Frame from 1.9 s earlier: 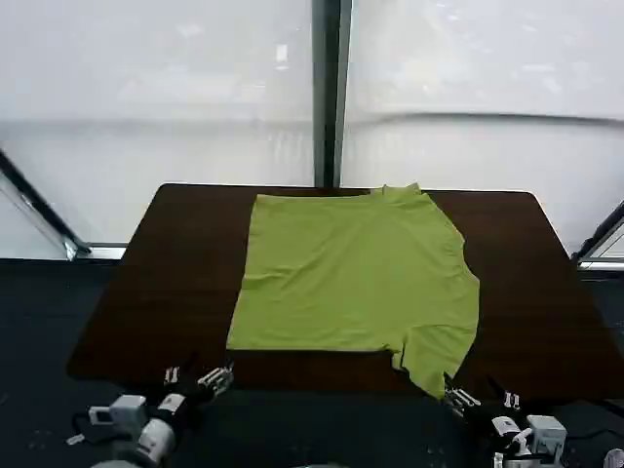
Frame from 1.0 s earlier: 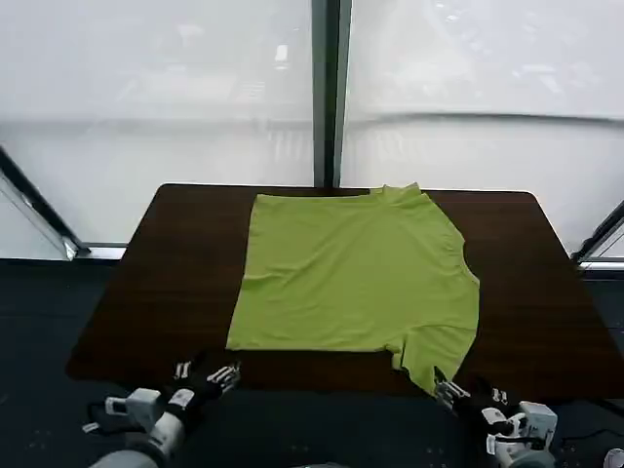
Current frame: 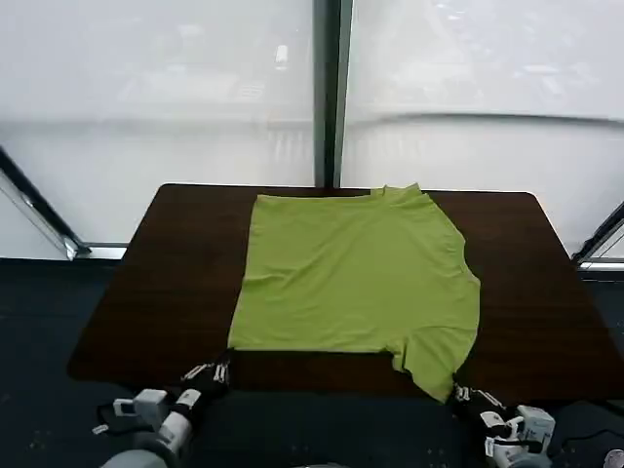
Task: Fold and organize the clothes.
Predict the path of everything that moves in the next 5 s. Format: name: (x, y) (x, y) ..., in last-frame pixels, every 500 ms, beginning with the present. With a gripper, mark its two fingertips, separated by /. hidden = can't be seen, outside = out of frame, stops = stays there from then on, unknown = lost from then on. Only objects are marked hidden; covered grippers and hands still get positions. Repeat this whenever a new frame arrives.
green T-shirt: (360, 278) (362, 285) (358, 281) (355, 276) (352, 272) (353, 266) (354, 260) stops
left gripper: (228, 349)/(232, 350) (222, 354)/(226, 355) (220, 344)/(223, 345) (217, 334)/(221, 335) (216, 322)/(220, 323) (224, 300)/(227, 302) (231, 278)/(235, 280) (231, 276)/(242, 277) (225, 287)/(250, 287) (223, 296)/(254, 296) (235, 301)/(247, 301)
right gripper: (452, 374)/(456, 374) (458, 386)/(462, 385) (457, 356)/(461, 355) (455, 326)/(459, 325) (453, 298)/(457, 297) (448, 281)/(452, 280) (443, 263)/(447, 263) (443, 268)/(455, 267) (446, 286)/(472, 286) (450, 302)/(483, 301) (459, 308)/(472, 307)

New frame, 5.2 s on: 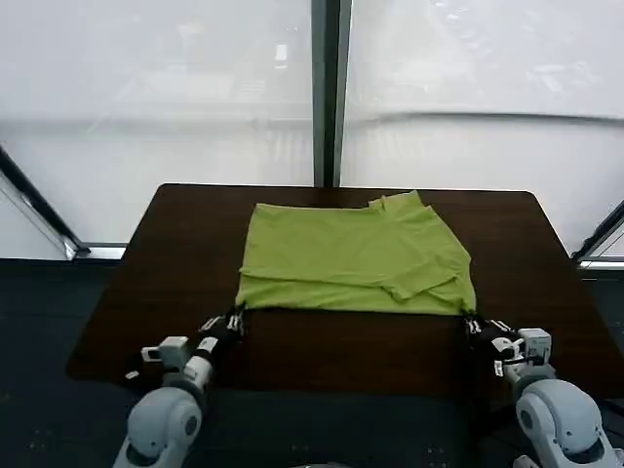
green T-shirt: (355, 257) (350, 270) (337, 289) (329, 302) stops
left gripper: (240, 303)/(245, 303) (226, 315)/(230, 315) (204, 335)/(208, 335) (186, 344)/(197, 347) (152, 330)/(194, 332) (181, 270)/(211, 275) (212, 247)/(231, 248) (221, 240)/(236, 239) (228, 238)/(243, 235) (232, 238)/(242, 235) (235, 236)/(238, 234)
right gripper: (462, 310)/(467, 309) (462, 322)/(466, 321) (453, 341)/(457, 341) (444, 366)/(458, 363) (444, 339)/(488, 335) (439, 266)/(477, 259) (409, 234)/(441, 230) (394, 240)/(420, 235) (393, 240)/(417, 236) (398, 240)/(413, 237) (405, 241)/(409, 239)

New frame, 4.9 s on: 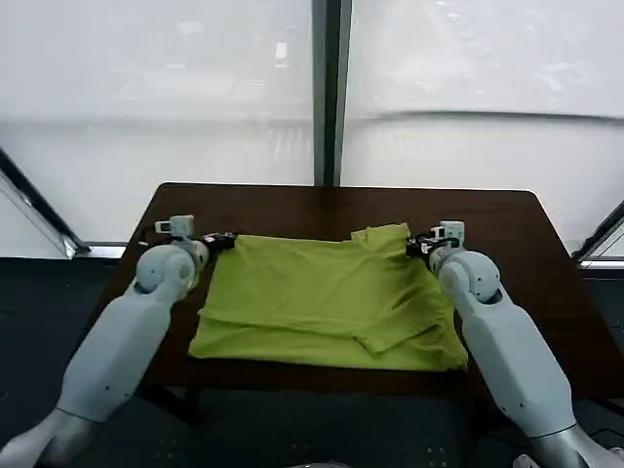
green T-shirt: (329, 302) (329, 302) (329, 300) (329, 306) (329, 312) (329, 317) (329, 323) (329, 324) (329, 324) (328, 323) (326, 313)
left gripper: (235, 236)/(239, 234) (231, 233)/(235, 231) (216, 236)/(220, 234) (212, 244)/(216, 242) (206, 262)/(215, 261) (199, 282)/(215, 282) (192, 302)/(215, 302) (192, 295)/(220, 294) (194, 285)/(226, 283) (210, 283)/(221, 283) (207, 279)/(213, 278)
right gripper: (405, 241)/(409, 239) (407, 240)/(411, 238) (412, 227)/(416, 226) (418, 237)/(422, 236) (417, 259)/(426, 257) (415, 281)/(430, 279) (413, 304)/(433, 300) (421, 294)/(450, 291) (431, 279)/(467, 278) (438, 285)/(451, 283) (447, 281)/(452, 280)

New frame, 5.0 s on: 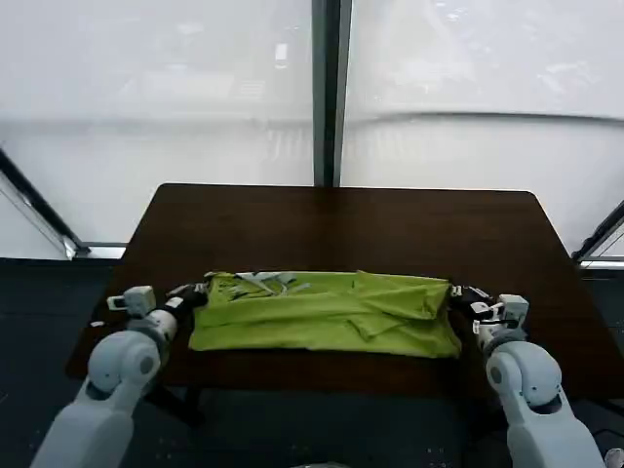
green T-shirt: (326, 313) (325, 312) (325, 311) (325, 311) (325, 311) (321, 311) (317, 312) (309, 310) (297, 307) (297, 306) (304, 308)
left gripper: (208, 279)/(213, 279) (192, 274)/(215, 272) (189, 285)/(216, 282) (192, 305)/(211, 300) (205, 309)/(223, 305) (209, 310)/(222, 307) (210, 311)/(217, 308) (223, 307)/(227, 305) (245, 299)/(249, 298) (289, 292)/(293, 291) (316, 299)/(320, 298)
right gripper: (448, 283)/(451, 282) (440, 262)/(464, 260) (441, 257)/(480, 255) (447, 271)/(489, 266) (448, 275)/(491, 269) (444, 275)/(487, 270) (439, 274)/(483, 270) (442, 275)/(487, 272) (452, 276)/(497, 276) (462, 282)/(509, 283) (463, 286)/(509, 288)

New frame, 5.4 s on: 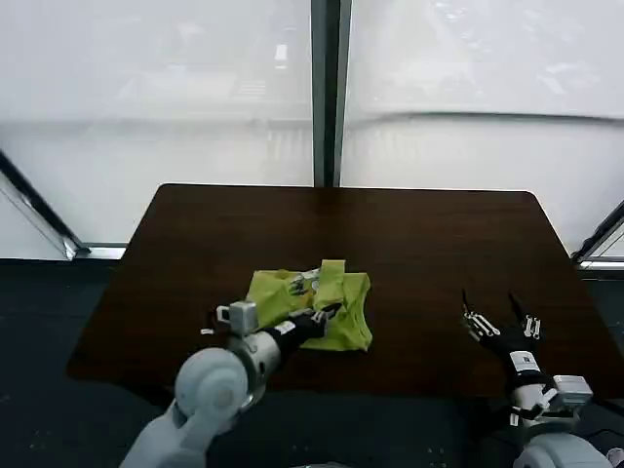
green T-shirt: (309, 309) (309, 310) (309, 310) (309, 310) (310, 310) (316, 309) (318, 309) (318, 309) (318, 309) (317, 310) (279, 304)
left gripper: (337, 304)/(342, 304) (338, 302)/(364, 305) (299, 283)/(334, 287) (256, 290)/(291, 293) (243, 296)/(277, 299) (241, 297)/(277, 299) (246, 288)/(279, 292) (245, 283)/(277, 285) (247, 288)/(277, 286) (256, 290)/(271, 288) (235, 281)/(239, 280)
right gripper: (463, 289)/(510, 292) (452, 286)/(498, 288) (408, 289)/(449, 283) (357, 282)/(388, 275) (364, 276)/(374, 274) (371, 277)/(387, 274) (398, 278)/(434, 270) (419, 273)/(465, 266) (424, 271)/(471, 266) stops

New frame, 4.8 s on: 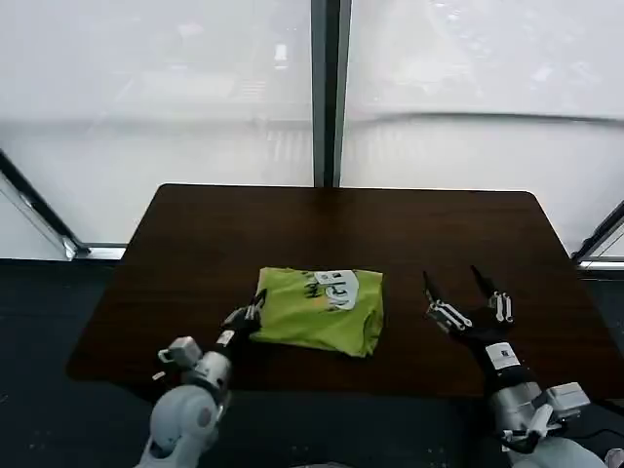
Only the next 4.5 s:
green T-shirt: (316, 310) (224, 294) (167, 284) (229, 301) (248, 308) (248, 308) (266, 307) (303, 306) (327, 306) (341, 306)
left gripper: (262, 291)/(266, 290) (194, 266)/(198, 265) (175, 255)/(180, 254) (277, 275)/(299, 278) (273, 273)/(310, 277) (243, 272)/(281, 274) (230, 275)/(269, 275) (218, 275)/(258, 276) (204, 277)/(245, 281) (195, 279)/(237, 285)
right gripper: (423, 271)/(472, 265) (420, 269)/(467, 263) (417, 270)/(463, 264) (399, 287)/(441, 282) (349, 303)/(385, 298) (308, 308)/(332, 307) (323, 305)/(330, 307) (366, 304)/(380, 302) (404, 302)/(439, 296) (427, 301)/(475, 292)

